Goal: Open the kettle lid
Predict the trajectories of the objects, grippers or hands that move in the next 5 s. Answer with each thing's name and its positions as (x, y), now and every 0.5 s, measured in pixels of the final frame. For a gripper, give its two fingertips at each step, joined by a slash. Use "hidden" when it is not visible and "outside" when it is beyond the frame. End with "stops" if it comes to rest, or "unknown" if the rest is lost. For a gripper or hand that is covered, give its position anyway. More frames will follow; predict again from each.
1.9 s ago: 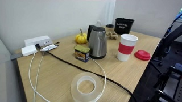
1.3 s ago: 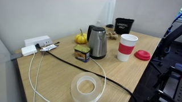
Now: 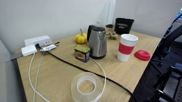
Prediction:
gripper: outside outside outside outside outside outside outside/(131, 1) (123, 7)/(122, 7) (119, 11)/(119, 11) (119, 11)/(119, 11) (114, 12)/(114, 12)

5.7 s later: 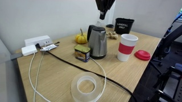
black kettle lid: (99, 29) (99, 29) (99, 29) (99, 29) (99, 29) (99, 29) (99, 29) (99, 29) (99, 29) (99, 29) (97, 24)
gripper: (102, 19)/(101, 19) (100, 22)/(100, 22) (99, 24)/(99, 24) (98, 26)/(98, 26) (99, 26)/(99, 26) (98, 27)/(98, 27) (98, 28)/(98, 28) (98, 28)/(98, 28) (98, 28)/(98, 28) (98, 28)/(98, 28) (99, 18)/(99, 18)

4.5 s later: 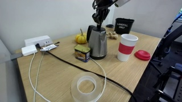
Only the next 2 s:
black kettle lid: (99, 29) (98, 25) (96, 20) stops
gripper: (98, 28)/(98, 28) (99, 19)/(99, 19) (99, 4)/(99, 4) (109, 1)/(109, 1) (127, 0)/(127, 0)

